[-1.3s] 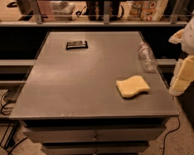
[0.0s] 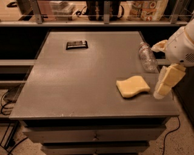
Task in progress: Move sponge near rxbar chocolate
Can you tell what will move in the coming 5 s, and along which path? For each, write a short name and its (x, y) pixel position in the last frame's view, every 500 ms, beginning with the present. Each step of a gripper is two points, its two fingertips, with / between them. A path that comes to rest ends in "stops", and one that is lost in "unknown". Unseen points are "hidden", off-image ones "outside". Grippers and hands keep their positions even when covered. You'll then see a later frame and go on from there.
yellow sponge: (133, 87) (133, 87) (133, 87) (133, 86) (133, 86) (130, 73) (123, 56) (122, 56) (114, 54) (101, 50) (89, 44)
robot gripper: (157, 96)/(152, 49) (148, 100)/(143, 56) (140, 103)/(136, 63) (135, 101)/(132, 71) (133, 96)/(131, 76) (128, 82)/(129, 65) (119, 64)/(124, 50) (118, 63)/(123, 49) (109, 60)/(114, 47) (97, 55)/(102, 44) (84, 49)/(89, 38)

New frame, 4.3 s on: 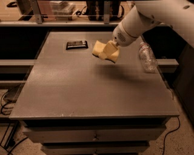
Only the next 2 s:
yellow sponge: (106, 52) (93, 46) (89, 43) (90, 42) (91, 41)
robot gripper: (101, 58)/(106, 45) (88, 51)/(93, 40) (84, 48)/(90, 38) (85, 47)/(91, 37) (86, 46)/(92, 36)

